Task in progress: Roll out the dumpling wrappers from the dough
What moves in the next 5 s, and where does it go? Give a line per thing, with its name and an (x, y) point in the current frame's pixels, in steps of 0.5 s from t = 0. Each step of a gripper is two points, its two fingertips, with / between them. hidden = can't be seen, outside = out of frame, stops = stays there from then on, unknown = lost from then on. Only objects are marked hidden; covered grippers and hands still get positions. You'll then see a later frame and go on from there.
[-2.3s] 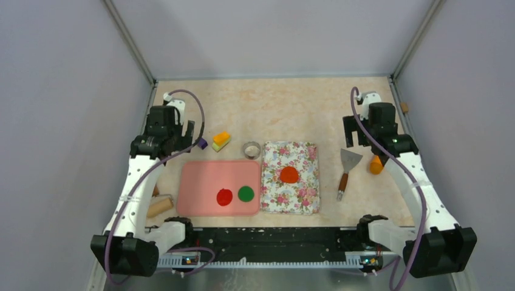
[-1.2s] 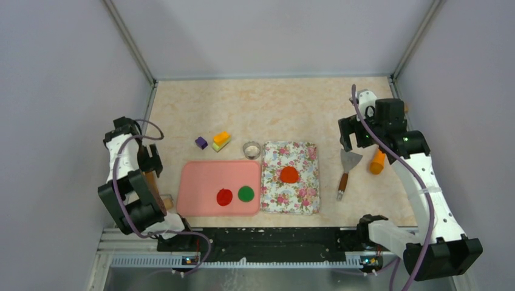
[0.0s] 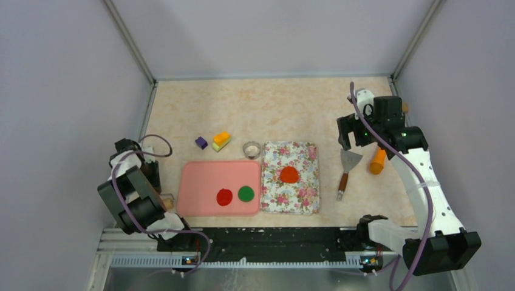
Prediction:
wooden dough roller: (158, 201) (156, 196) (176, 171) (222, 150) (250, 153) (259, 151) (263, 150) (268, 150) (284, 148) (308, 149) (307, 162)
robot's left gripper: (154, 192)/(161, 191) (154, 195)/(161, 193) (153, 155)/(159, 155) (231, 145)/(235, 151) (260, 147)/(263, 152) (269, 145)/(272, 150) (271, 146)/(274, 151) (279, 144)/(281, 149) (281, 144)/(284, 149) (251, 138)/(264, 153) (262, 154)/(271, 164)
robot's right gripper: (340, 140)/(362, 131) (340, 140)/(362, 131) (334, 130)/(355, 122) (302, 117)/(317, 113) (277, 118)/(289, 120) (274, 129)/(283, 131) (278, 139)/(284, 140) (279, 141)/(285, 142) (282, 140)/(286, 140) (316, 143)/(321, 142) (315, 156)/(319, 155)

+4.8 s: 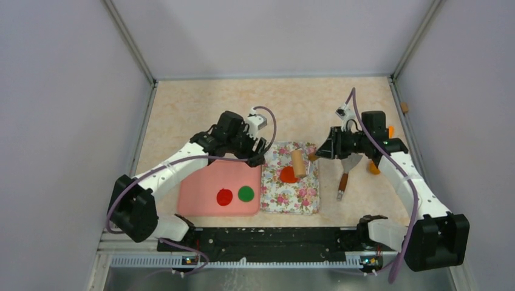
wooden dough roller: (307, 160) (304, 165) (301, 170) (293, 171) (289, 173) (295, 168) (295, 168) (287, 172) (283, 174) (297, 164) (299, 163)
robot's left gripper: (254, 153)/(265, 162) (287, 161)/(291, 175) (267, 162)/(276, 170) (255, 173)/(265, 177) (255, 174)/(264, 177) (260, 170)/(266, 172) (262, 168)/(265, 169) stops
robot's right gripper: (315, 154)/(319, 153) (310, 161)/(314, 161) (307, 165)/(311, 164) (301, 166)/(305, 166) (295, 167)/(299, 167) (306, 151)/(310, 151) (299, 164)/(304, 164) (295, 168)/(299, 168) (290, 163)/(294, 163) (302, 158)/(307, 157) (306, 157)/(311, 156)

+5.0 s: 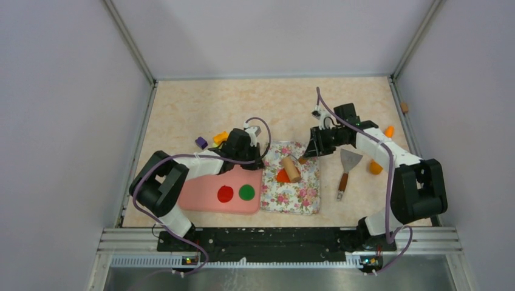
wooden dough roller: (299, 163) (303, 162) (307, 161) (321, 154) (314, 160) (301, 166) (294, 167) (291, 166) (298, 157) hidden hidden
robot's right gripper: (306, 157)/(311, 156) (311, 156)/(315, 155) (315, 155)/(319, 154) (326, 149)/(331, 147) (315, 155)/(319, 153) (303, 160)/(306, 157) (292, 167)/(295, 165) (287, 167)/(289, 165) (297, 156)/(296, 149) (294, 178)/(291, 171) (295, 181)/(291, 175)

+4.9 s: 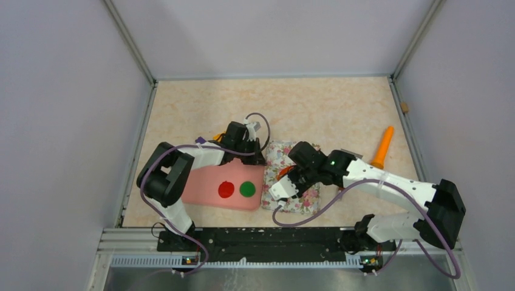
wooden dough roller: hidden (291, 168) (292, 155) hidden hidden (299, 178) hidden hidden hidden hidden hidden
robot's right gripper: (295, 181)/(291, 175) (292, 178)/(288, 172) (292, 162)/(289, 156) (294, 157)/(292, 150) (296, 174)/(293, 167) (298, 185)/(295, 179) (298, 196)/(295, 189) (295, 177)/(293, 169) (290, 175)/(289, 168) (287, 180)/(287, 173) (285, 182)/(285, 174)

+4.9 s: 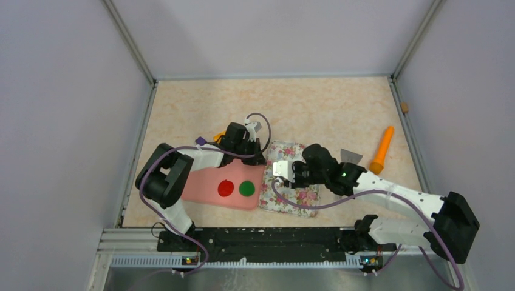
wooden dough roller: hidden hidden (295, 192) (301, 187) (307, 177) (300, 170) (294, 174) (287, 173) (289, 168) (290, 162) (292, 157)
robot's left gripper: (266, 163)/(266, 163) (266, 163)/(266, 163) (267, 164)/(267, 164) (267, 164)/(267, 164) (256, 163)/(263, 164) (254, 175)/(260, 176) (262, 181)/(262, 181) (264, 180)/(264, 180) (256, 164)/(263, 164) (275, 151)/(278, 164) (294, 144)/(298, 157)
robot's right gripper: (285, 181)/(285, 174) (284, 186)/(284, 179) (286, 192)/(284, 185) (290, 204)/(288, 197) (305, 170)/(309, 164) (303, 159)/(308, 159) (299, 162)/(303, 162) (283, 170)/(288, 169) (281, 166)/(284, 162) (289, 154)/(292, 147) (291, 140)/(296, 136)

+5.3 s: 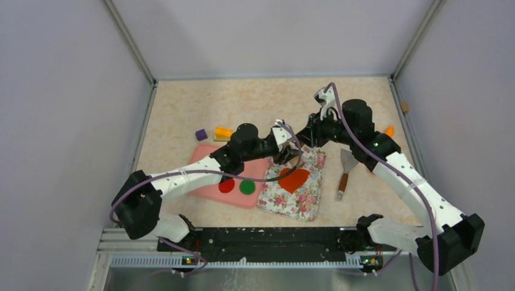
wooden dough roller: (292, 154) (291, 152) (290, 154) (288, 158) (290, 163) (298, 169) (297, 171) (301, 170) (311, 167) (319, 163) (324, 160)
robot's left gripper: (299, 140)/(303, 152) (304, 137)/(307, 144) (291, 151)/(293, 158) (292, 152)/(294, 159) (291, 151)/(293, 159) (254, 146)/(263, 150) (261, 168)/(267, 169) (267, 168)/(268, 169) stops
robot's right gripper: (295, 135)/(300, 132) (296, 133)/(301, 130) (298, 143)/(311, 136) (290, 152)/(298, 149) (291, 150)/(296, 149) (305, 161)/(309, 160) (307, 163)/(311, 162) (313, 162)/(319, 162) (324, 161)/(330, 161) (329, 161)/(336, 161) (330, 141)/(335, 140)

